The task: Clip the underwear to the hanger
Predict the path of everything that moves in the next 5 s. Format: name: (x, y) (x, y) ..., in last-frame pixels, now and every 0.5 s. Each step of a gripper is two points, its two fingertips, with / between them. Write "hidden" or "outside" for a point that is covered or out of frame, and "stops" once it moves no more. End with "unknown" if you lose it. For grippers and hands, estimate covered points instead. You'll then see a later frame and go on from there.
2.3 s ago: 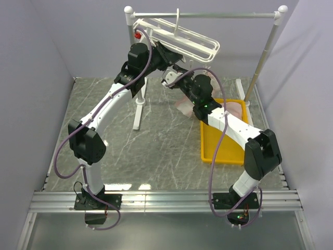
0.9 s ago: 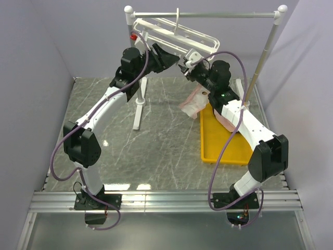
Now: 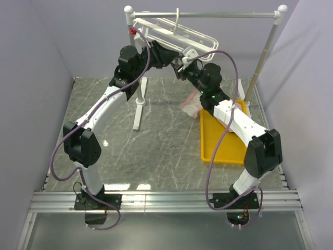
robot's left gripper: (173, 53)/(178, 53) (172, 52)/(176, 52) (164, 54)/(170, 56) (168, 51)/(175, 55) (177, 51)/(182, 53) (178, 51)/(184, 53) (180, 52)/(181, 52) (179, 52)/(179, 52) (179, 52)/(179, 52) (179, 52)/(179, 52) (175, 52)/(180, 52)
robot's right gripper: (171, 62)/(178, 56) (174, 57)/(176, 56) (174, 59)/(176, 57) (174, 59)/(176, 57) (175, 61)/(177, 59) (176, 61)/(178, 59) (177, 62)/(179, 60) (176, 60)/(179, 57) stops

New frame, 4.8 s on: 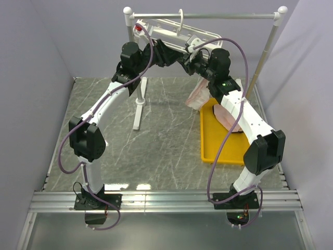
robot's right gripper: (177, 59)/(178, 57) (176, 59)/(178, 57) (176, 59)/(178, 57) (176, 59)/(178, 57) (175, 62)/(181, 55) (184, 86)/(188, 72) (190, 104)/(188, 92) (192, 107)/(188, 97) (194, 106)/(189, 96) (194, 101)/(192, 99) (193, 96)/(193, 96)

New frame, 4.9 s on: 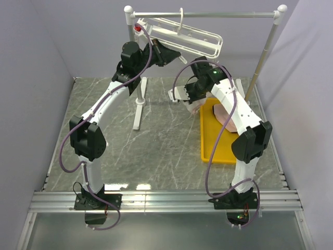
pale underwear with pink trim: (201, 93) (198, 94) (197, 93) (198, 89) stops
robot's left gripper: (178, 53)/(179, 53) (178, 53)/(178, 53) (178, 54)/(178, 54) (180, 56)/(180, 56) (181, 57)/(181, 57) (181, 57)/(181, 57) stops
robot's right gripper: (192, 97)/(192, 97) (192, 86)/(192, 86) (189, 80)/(189, 80) (190, 70)/(190, 70) (190, 71)/(190, 71) (189, 71)/(189, 71) (188, 69)/(188, 69) (187, 70)/(187, 70) (187, 71)/(187, 71) (187, 73)/(187, 73) (189, 73)/(189, 73)

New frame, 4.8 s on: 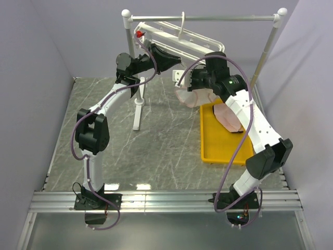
pale underwear with pink trim: (198, 90) (199, 87) (200, 84) (199, 84) (199, 84) (199, 84) (199, 84) (199, 84) (198, 83) (197, 82) (190, 83)
robot's left gripper: (180, 60)/(181, 60) (181, 60)/(181, 60) (181, 59)/(181, 59) (181, 59)/(181, 60) (181, 60)/(181, 60) (181, 60)/(181, 60) (181, 60)/(181, 60) (181, 59)/(182, 62) (183, 62)/(183, 75) (173, 65)/(175, 81) (159, 76)/(166, 88)
robot's right gripper: (188, 76)/(188, 76) (191, 70)/(191, 70) (190, 65)/(190, 65) (188, 66)/(188, 66) (187, 66)/(187, 66) (187, 66)/(187, 66) (187, 66)/(187, 66) (187, 66)/(187, 66) (186, 61)/(186, 61) (186, 62)/(186, 62) (187, 73)/(188, 64)

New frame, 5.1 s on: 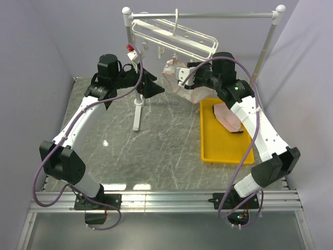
white clip hanger: (175, 40) (175, 40) (174, 40) (175, 39) (175, 39) (175, 37) (177, 33) (180, 36) stops
pale underwear with pink trim: (189, 83) (188, 83) (187, 83) (188, 83) (187, 83) (187, 83) (191, 74) (197, 69) (201, 68) (199, 71) (199, 76)
robot's left gripper: (156, 78)/(164, 89) (131, 83)/(145, 87) (124, 79)/(139, 84) (137, 69)/(148, 77) (133, 57)/(145, 64) (130, 55)/(142, 62) (129, 50)/(142, 55) (133, 47)/(143, 51) (142, 51)/(146, 54) (137, 56)/(144, 63) (141, 56)/(148, 62)
robot's right gripper: (188, 75)/(189, 65) (196, 88)/(205, 69) (209, 95)/(224, 82) (208, 65)/(224, 54) (180, 63)/(191, 50) (176, 63)/(184, 51) (197, 51)/(197, 51) (217, 43)/(217, 43) (220, 30)/(220, 30) stops

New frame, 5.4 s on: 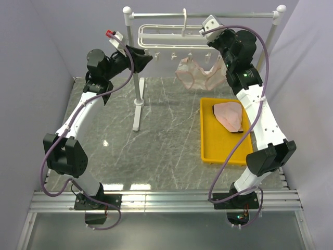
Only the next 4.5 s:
robot's left gripper: (145, 51)/(151, 56) (149, 51)/(149, 52) (148, 52)/(149, 52) (150, 54)/(151, 54) (152, 57)/(152, 57) (152, 57)/(152, 57) (152, 57)/(152, 57) (152, 57)/(153, 57) (141, 52)/(149, 55) (147, 56)/(152, 56)
robot's right gripper: (223, 27)/(223, 27) (221, 29)/(222, 28) (214, 43)/(219, 39) (173, 71)/(176, 66) (153, 72)/(155, 66) (154, 69)/(158, 62) (153, 64)/(159, 55) (153, 62)/(154, 60) (151, 64)/(152, 62) (151, 66)/(153, 63)

